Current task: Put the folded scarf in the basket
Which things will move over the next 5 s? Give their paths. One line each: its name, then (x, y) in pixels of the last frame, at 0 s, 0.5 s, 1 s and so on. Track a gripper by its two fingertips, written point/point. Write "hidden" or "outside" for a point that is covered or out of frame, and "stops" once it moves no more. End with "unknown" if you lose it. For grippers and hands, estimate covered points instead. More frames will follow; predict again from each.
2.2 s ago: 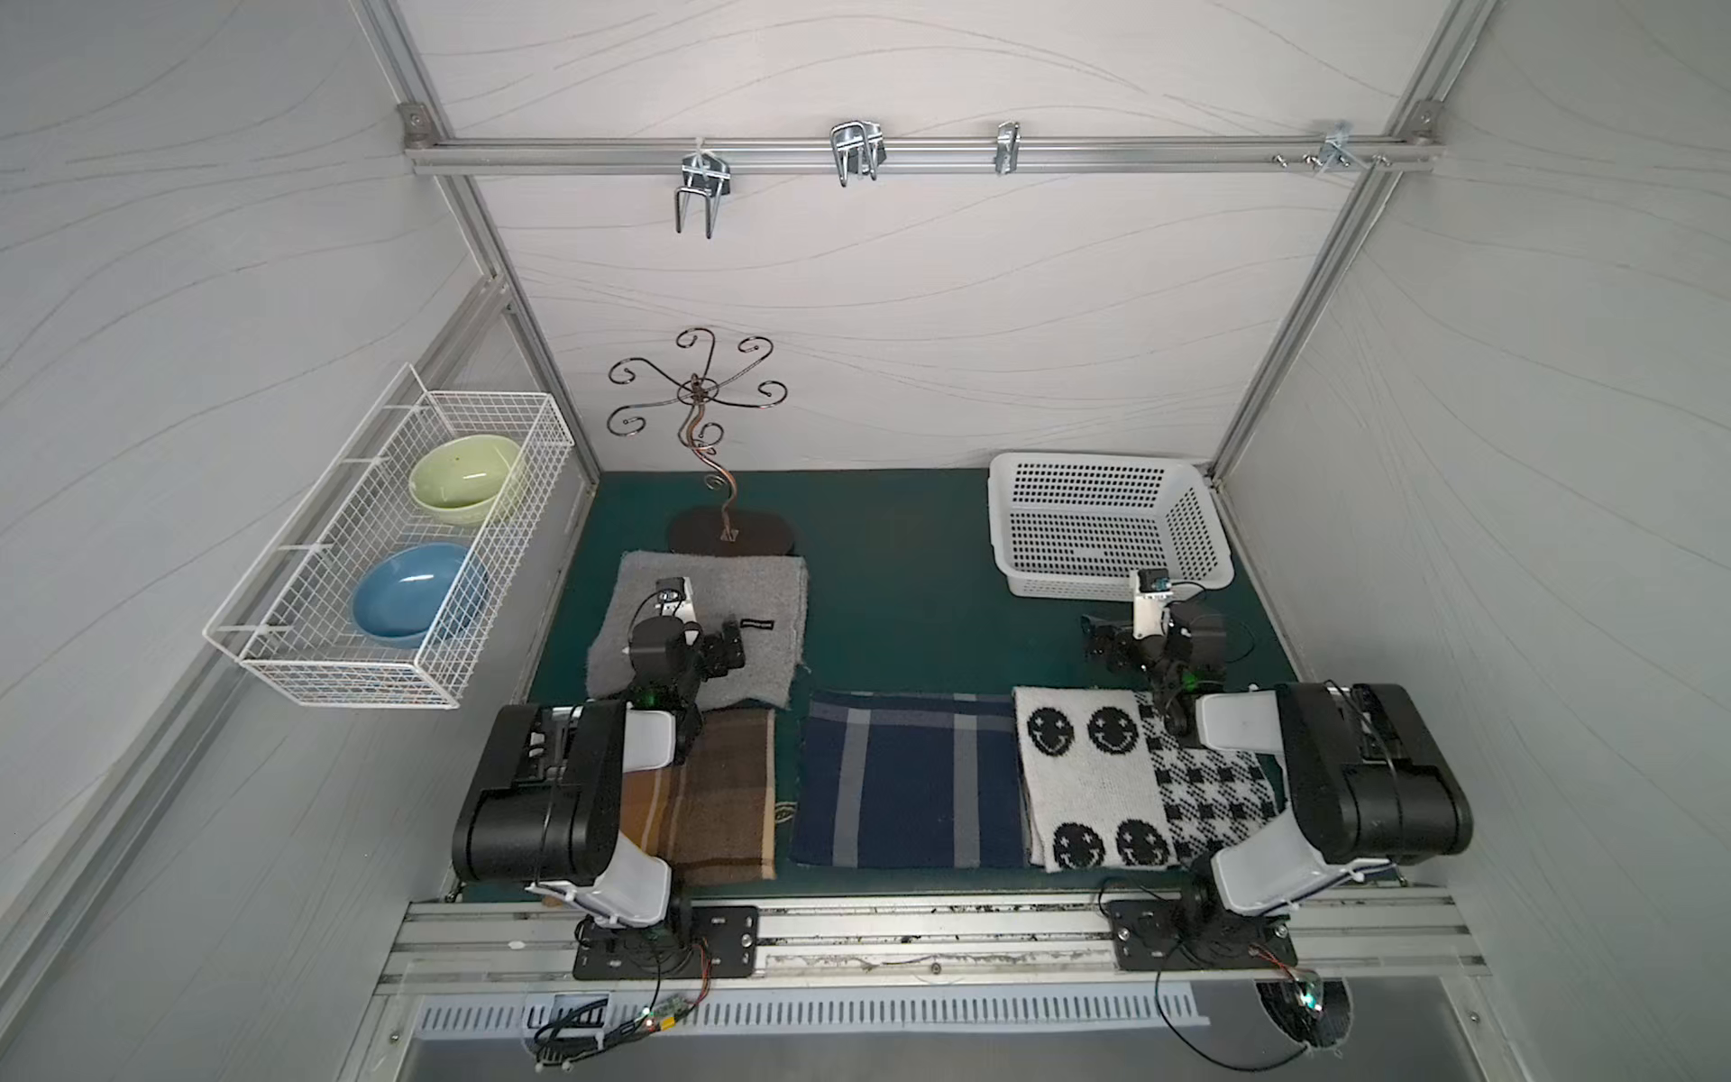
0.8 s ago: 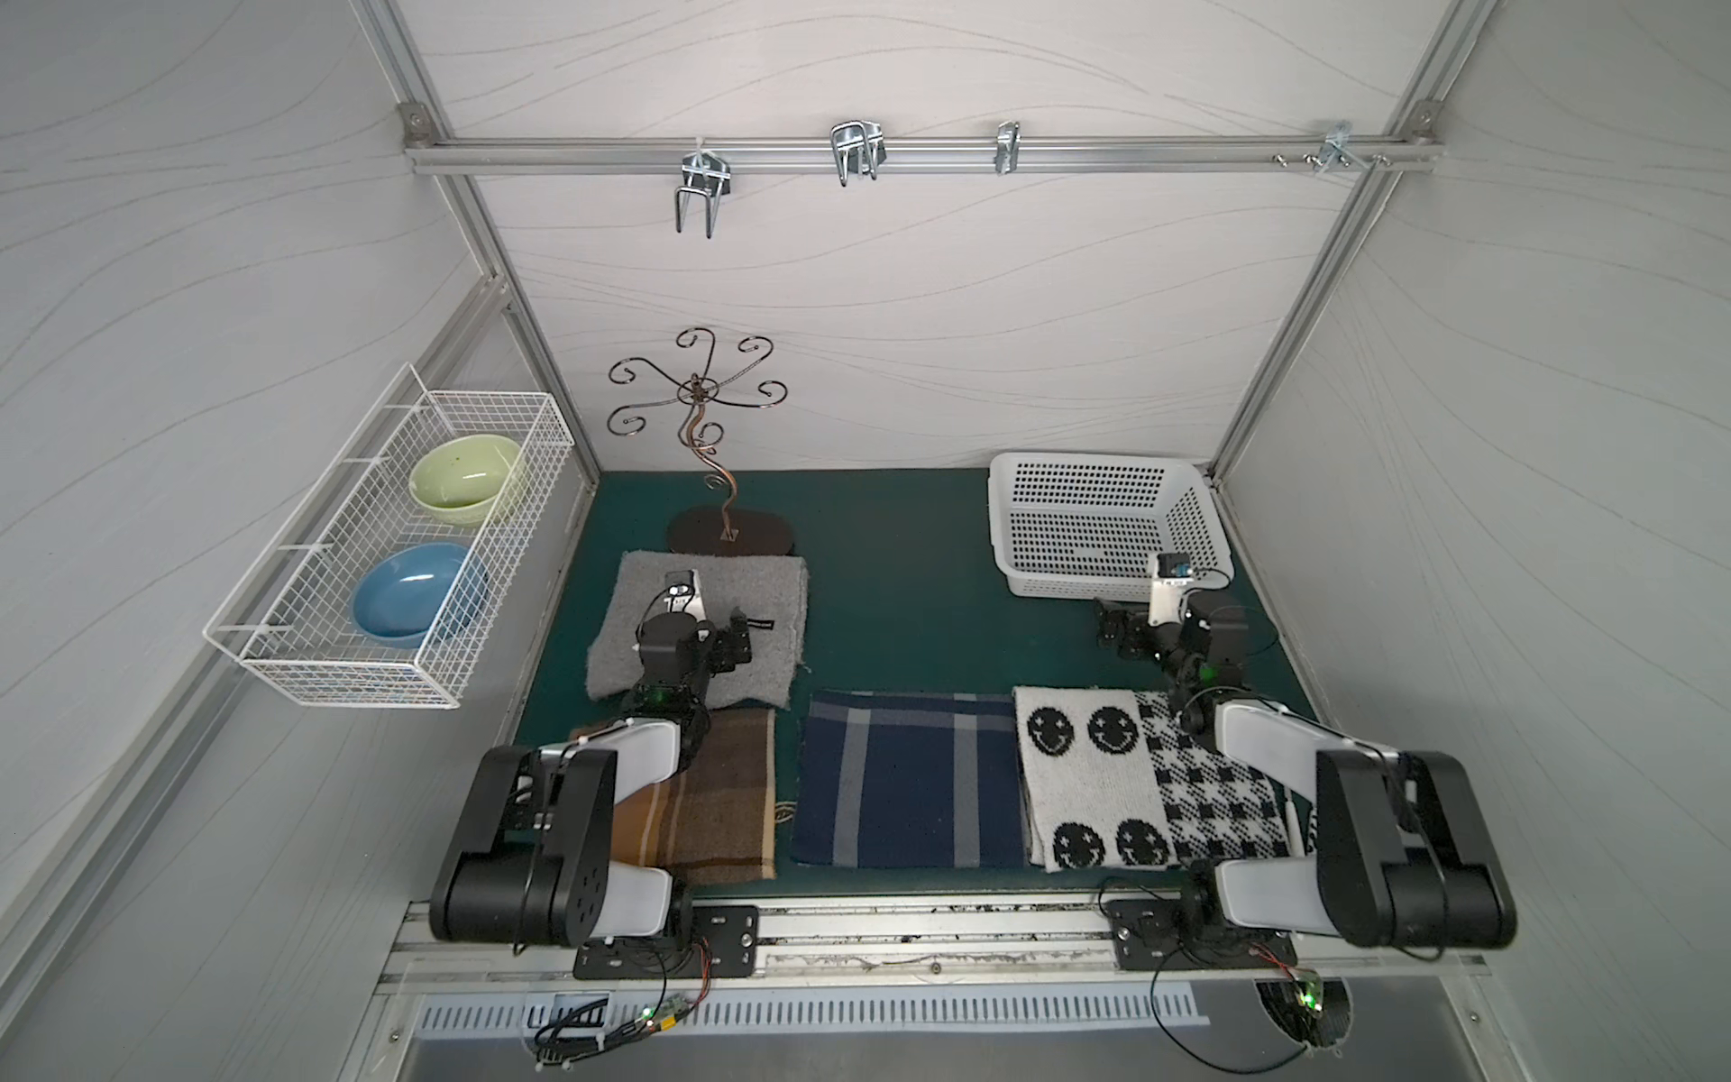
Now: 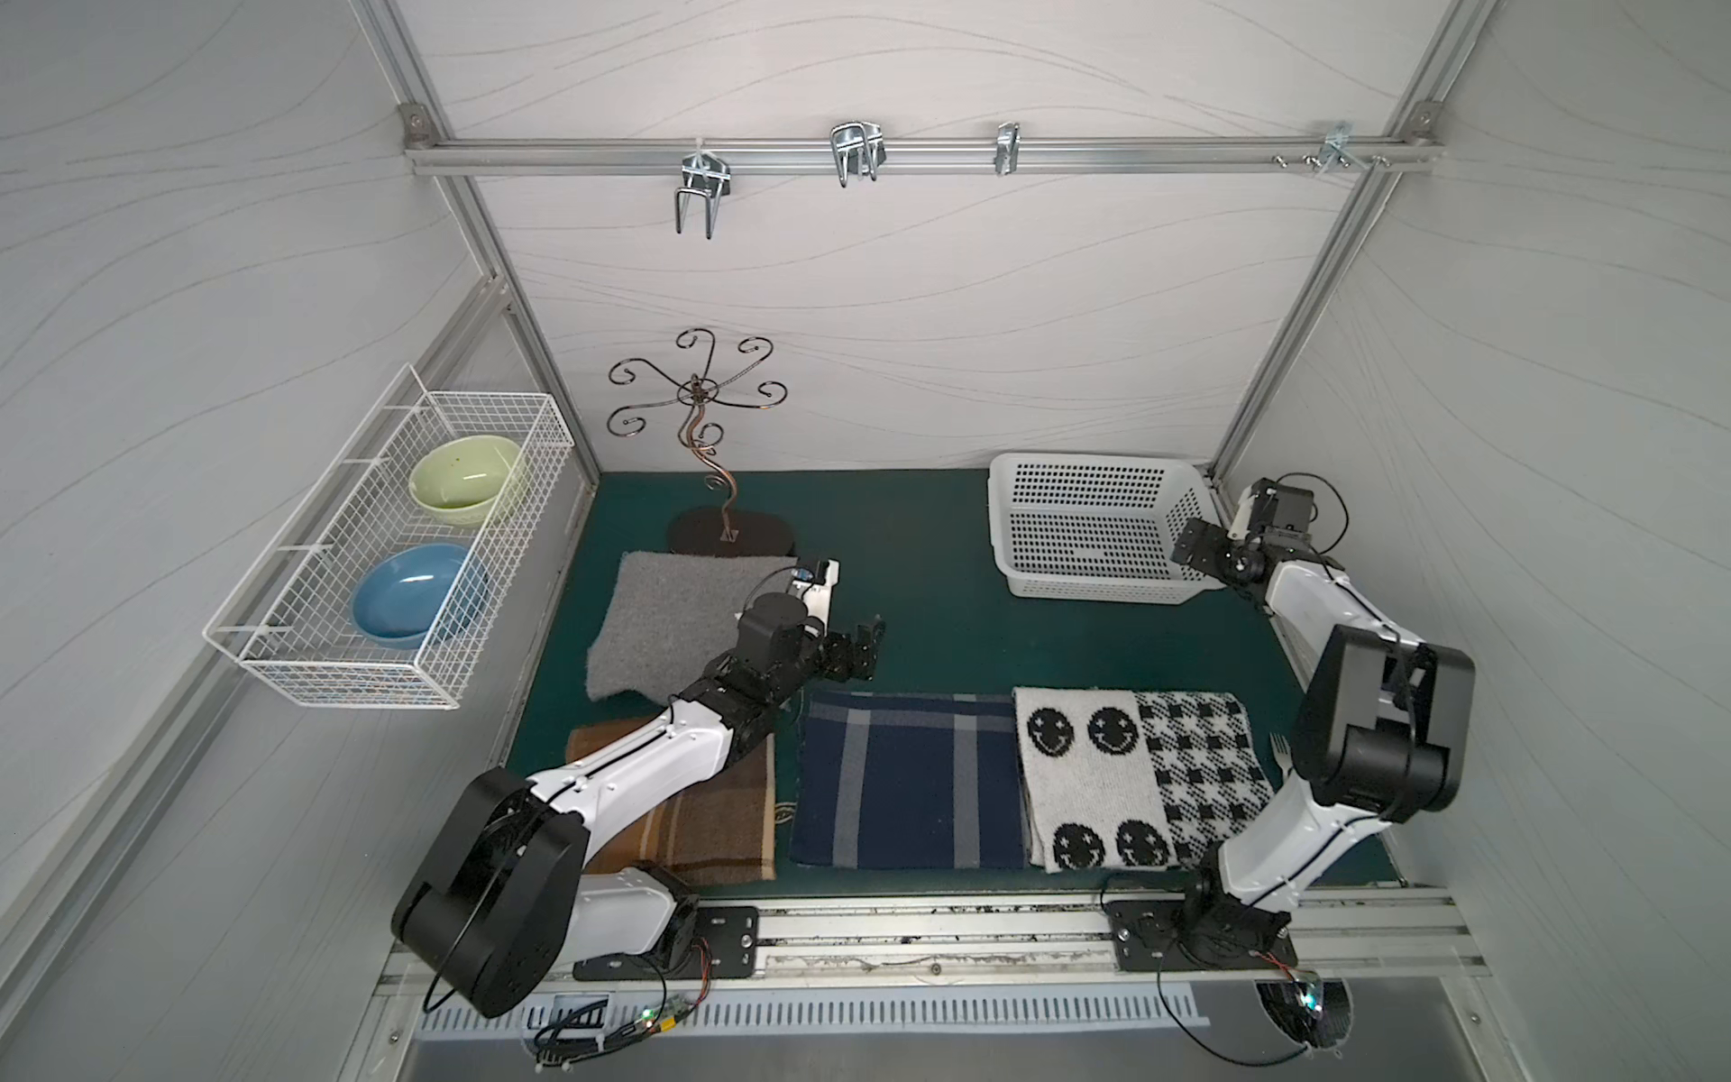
white plastic basket: (1106, 525) (1106, 525) (1098, 525) (1055, 522) (1001, 547) (958, 569) (938, 578) stops
left gripper: (882, 628)/(871, 674) (898, 633)/(884, 679) (903, 628)/(887, 674) (893, 625)/(879, 674) (869, 640)/(860, 689) (847, 653)/(842, 702) (832, 662)/(830, 711) (828, 668)/(828, 717) (820, 711)/(822, 761) (819, 743)/(821, 793) (831, 748)/(833, 795)
right gripper: (1187, 525)/(1177, 560) (1204, 517)/(1193, 552) (1206, 536)/(1198, 557) (1160, 546)/(1152, 568) (1110, 577)/(1105, 598) (1067, 603)/(1064, 625) (1044, 611)/(1042, 634) (1036, 595)/(1036, 619) (1056, 602)/(1062, 638) (1035, 683)/(1049, 724) (1008, 740)/(1023, 781)

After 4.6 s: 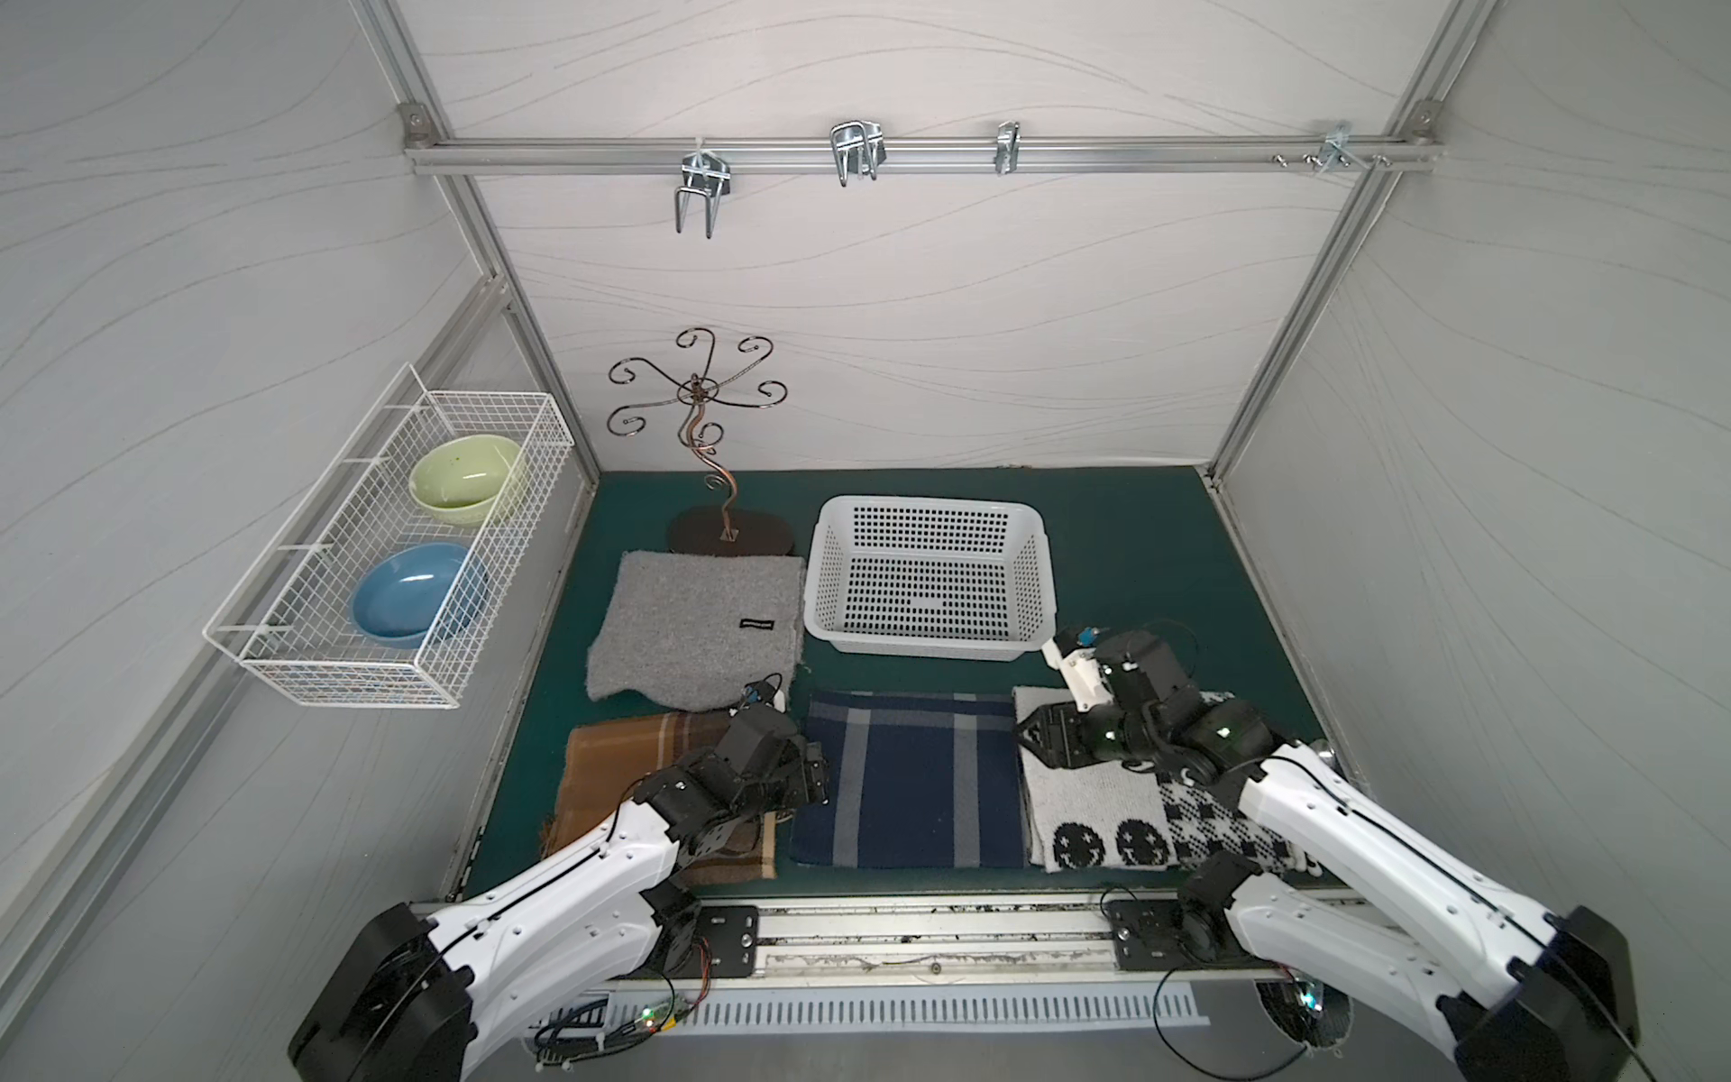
navy striped scarf: (909, 779) (909, 779) (909, 779) (903, 783) (901, 784) (901, 783) (909, 767) (931, 696) (942, 603) (933, 584) (927, 588)
left gripper: (819, 749)/(822, 798) (836, 747)/(836, 794) (854, 745)/(852, 782) (844, 755)/(843, 785) (836, 760)/(836, 790) (840, 760)/(840, 790) (849, 737)/(847, 767) (878, 657)/(873, 689) (895, 567)/(892, 593) stops
right gripper: (1020, 722)/(1036, 763) (1004, 747)/(1018, 787) (998, 755)/(1012, 795) (991, 755)/(1004, 793) (977, 748)/(988, 786) (962, 752)/(971, 779) (987, 738)/(995, 762) (1023, 666)/(1029, 695) (1022, 571)/(1027, 595) (996, 550)/(1001, 571) (977, 557)/(982, 578)

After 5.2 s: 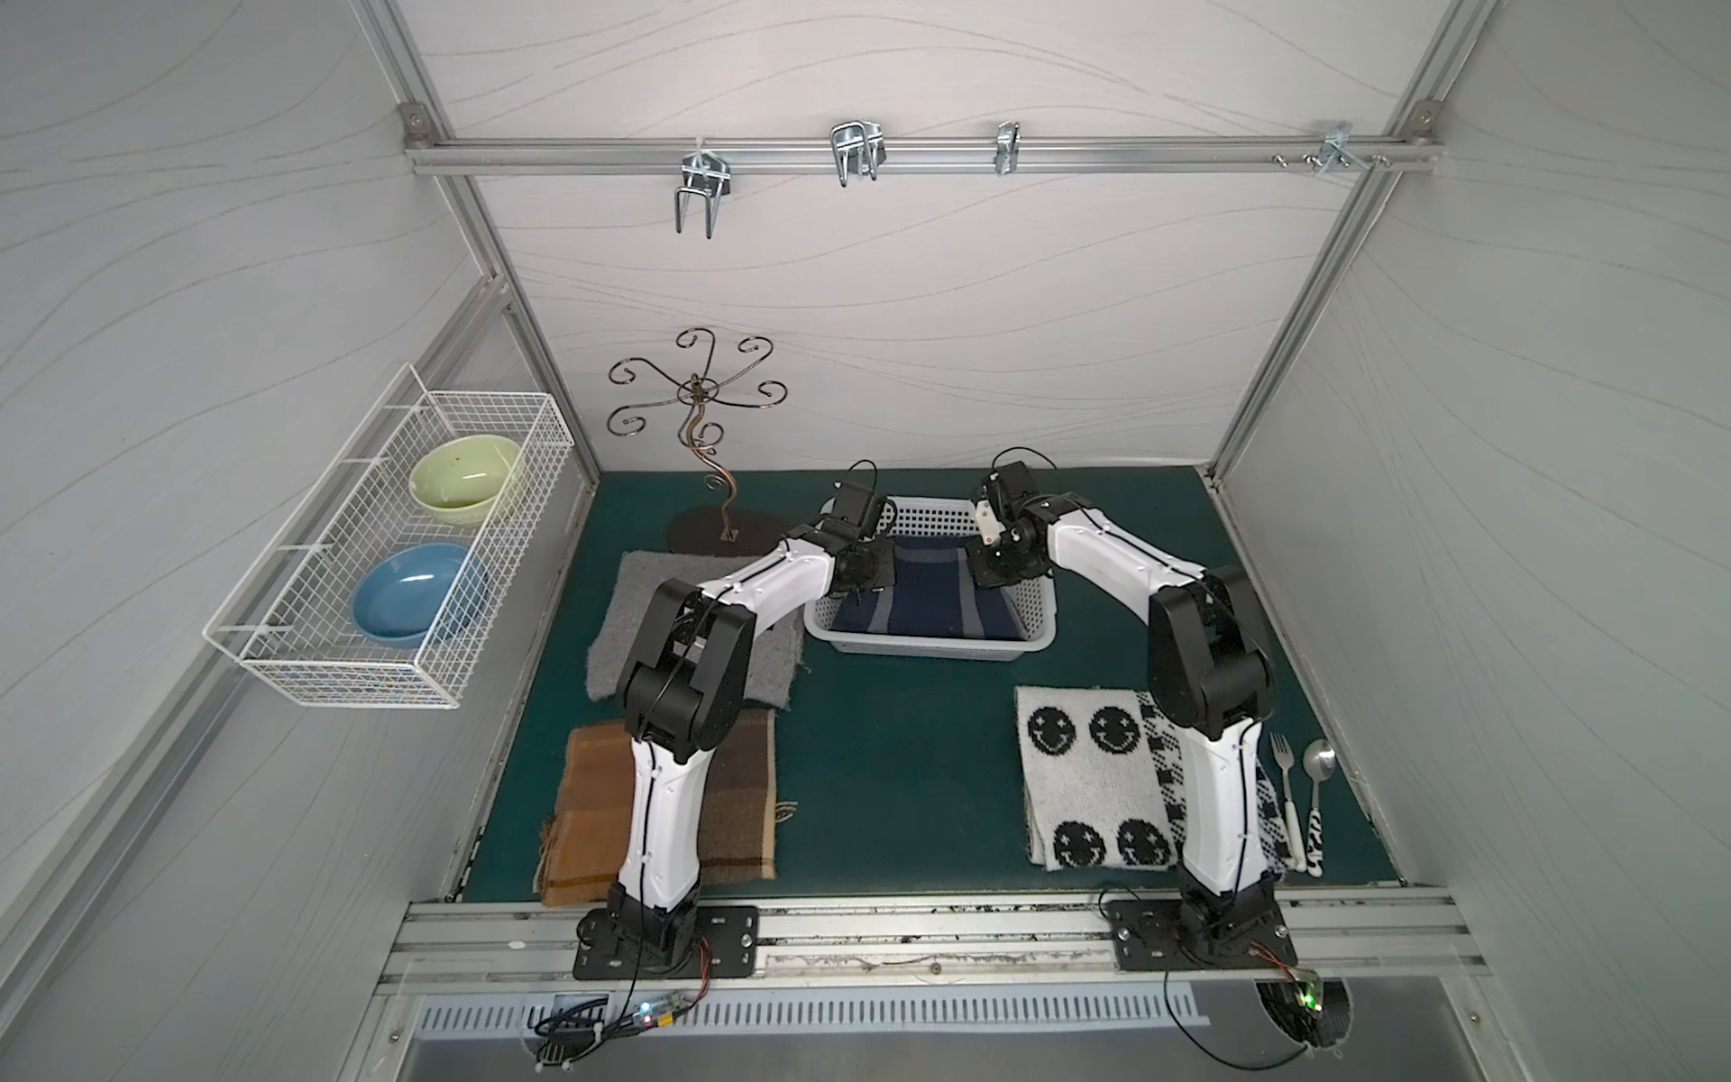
black and white patterned scarf: (1144, 779) (1144, 779) (1144, 779) (1144, 779) (1144, 779) (1144, 779) (1085, 772) (1017, 768) (1018, 768) (1022, 768) (941, 760)
left gripper: (890, 563)/(887, 584) (889, 556)/(886, 587) (885, 543)/(882, 578) (892, 577)/(887, 616) (901, 651)/(892, 693) (887, 722)/(874, 768) (883, 740)/(871, 786) (886, 750)/(876, 794) (919, 763)/(911, 799) (936, 768)/(928, 787) (857, 763)/(852, 782)
right gripper: (971, 560)/(976, 582) (972, 553)/(980, 585) (976, 547)/(984, 580) (989, 576)/(998, 612) (1026, 653)/(1037, 695) (1028, 771)/(1041, 809) (965, 773)/(978, 804) (930, 767)/(946, 804) (1010, 750)/(1029, 796) (1020, 752)/(1039, 801) (1033, 741)/(1044, 784)

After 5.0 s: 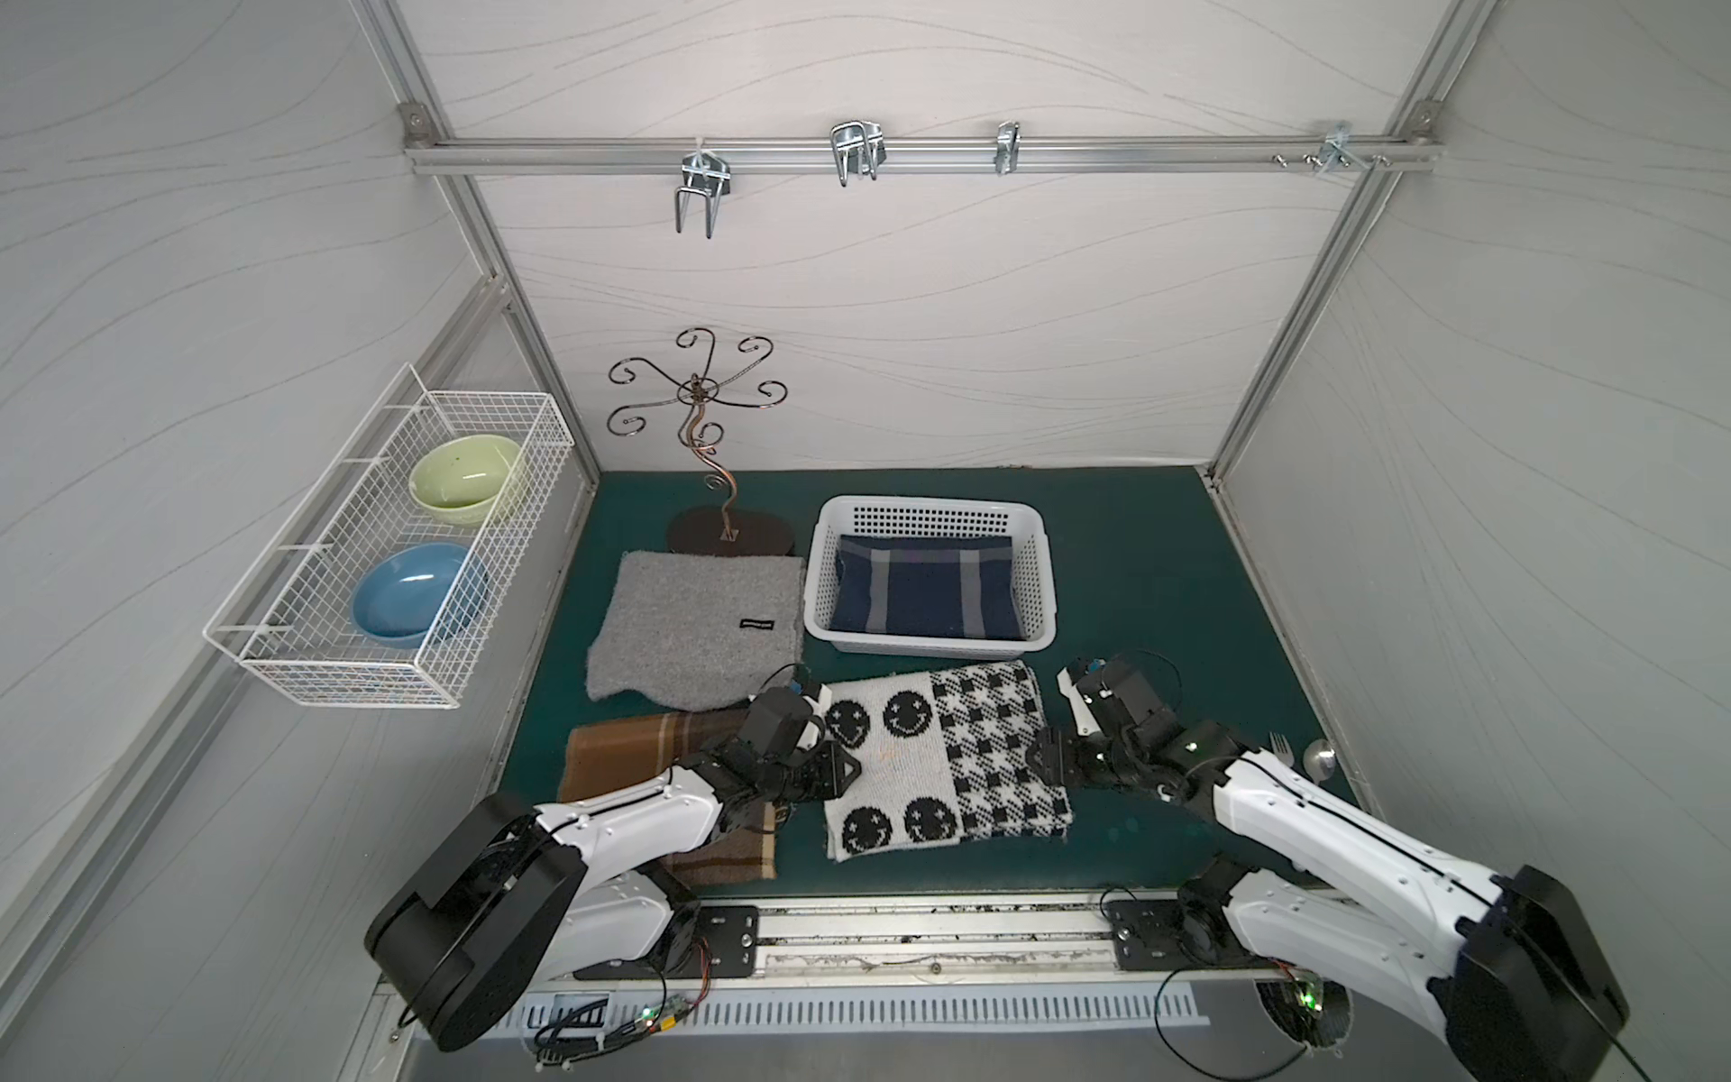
black and white patterned scarf: (941, 760) (941, 760) (939, 755) (948, 741) (952, 681) (944, 566) stops
left gripper: (857, 763)/(852, 782) (876, 752)/(868, 774) (882, 749)/(874, 771) (888, 732)/(879, 752) (897, 656)/(889, 678) (901, 530)/(895, 552) (895, 541)/(890, 563) (890, 533)/(884, 565) (875, 515)/(869, 550) (885, 535)/(880, 570) (857, 563)/(855, 600)
right gripper: (1033, 741)/(1044, 784) (1017, 730)/(1025, 768) (984, 744)/(993, 766) (998, 725)/(1006, 746) (1005, 662)/(1013, 683) (1001, 552)/(1009, 574) (990, 563)/(998, 584) (990, 552)/(998, 587) (1021, 531)/(1029, 566) (999, 545)/(1007, 580) (1012, 565)/(1022, 600)

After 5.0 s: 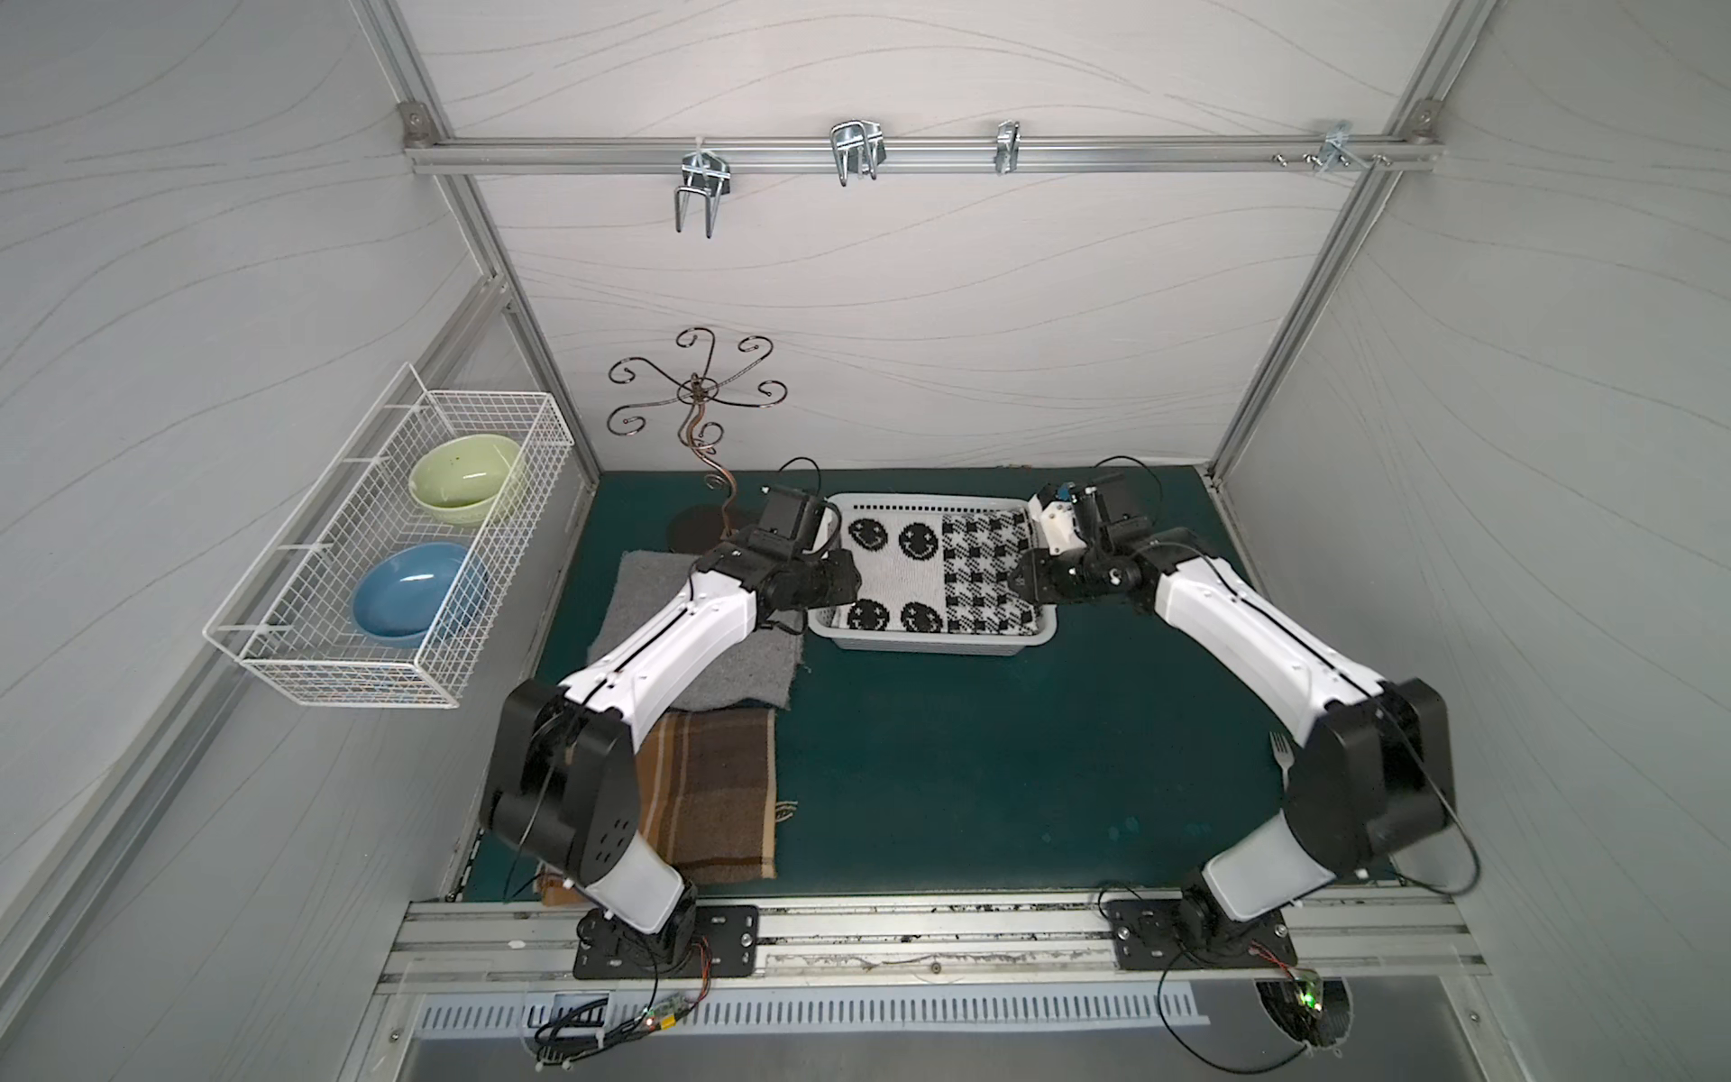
brown plaid scarf: (665, 801) (665, 801) (665, 801) (725, 794) (784, 787) (887, 776) (903, 770) (909, 769) (910, 772) (921, 753) (939, 638)
left gripper: (857, 563)/(855, 601) (815, 645)/(812, 683) (779, 652)/(779, 690) (781, 655)/(781, 693) (784, 659)/(784, 697) (809, 679)/(809, 717) (821, 703)/(819, 741) (836, 725)/(832, 758) (858, 738)/(853, 763) (866, 715)/(861, 739) (895, 598)/(890, 619)
right gripper: (1012, 565)/(1022, 601) (866, 740)/(882, 777) (790, 755)/(803, 784) (837, 755)/(849, 779) (885, 755)/(894, 773) (979, 755)/(987, 771) (995, 740)/(1003, 773) (981, 737)/(989, 767) (947, 742)/(955, 763) (962, 720)/(970, 739) (968, 603)/(976, 622)

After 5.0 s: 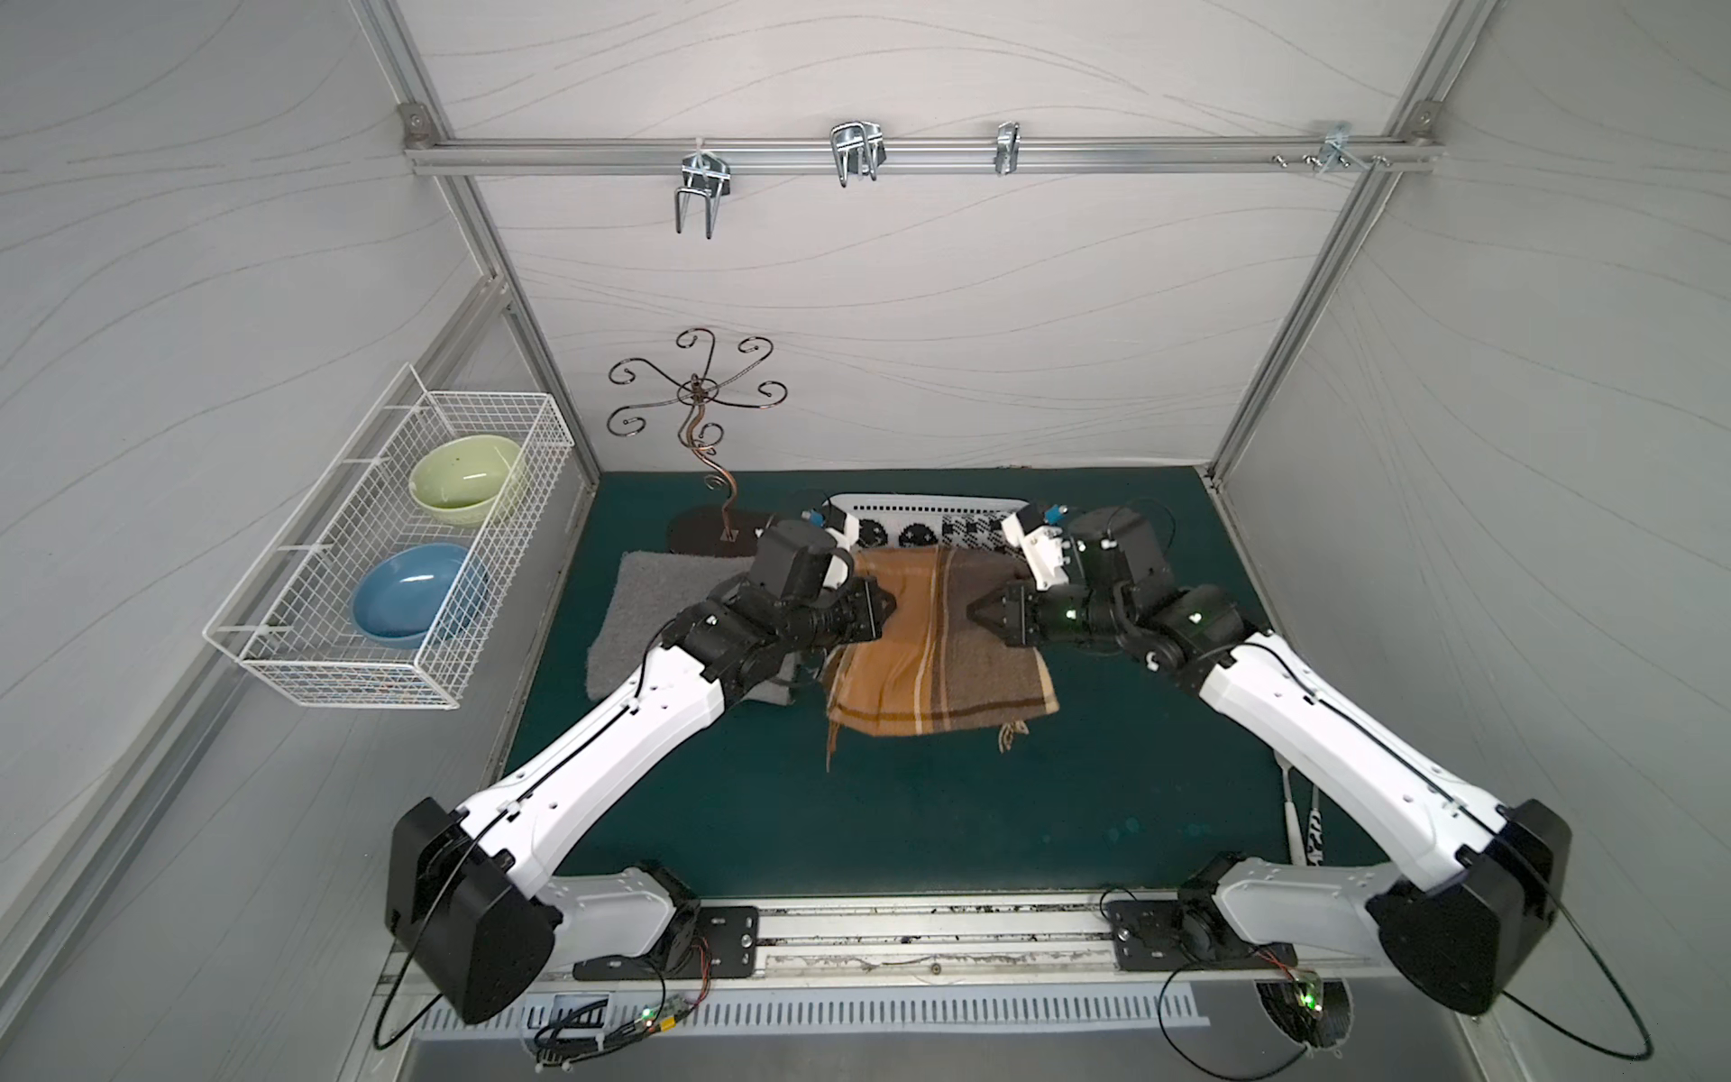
brown plaid scarf: (939, 638) (944, 509) (941, 506) (936, 571) stops
gray knit scarf: (698, 630) (698, 630) (698, 630) (698, 630) (698, 630) (698, 630) (698, 630) (698, 630) (698, 633) (718, 676) (760, 717)
left gripper: (895, 598)/(890, 619) (909, 465)/(903, 487) (906, 463)/(901, 484) (893, 533)/(887, 555) (887, 538)/(884, 563) (868, 536)/(866, 565) (803, 568)/(801, 600) (782, 576)/(779, 606) (776, 603)/(768, 625) (787, 680)/(777, 699) (822, 730)/(809, 749)
right gripper: (968, 603)/(976, 622) (982, 479)/(990, 498) (982, 481)/(990, 500) (976, 546)/(984, 565) (976, 552)/(984, 573) (998, 544)/(1003, 571) (1025, 560)/(1033, 587) (1036, 584)/(1047, 611) (1017, 630)/(1030, 657) (959, 718)/(974, 750) (917, 752)/(933, 784)

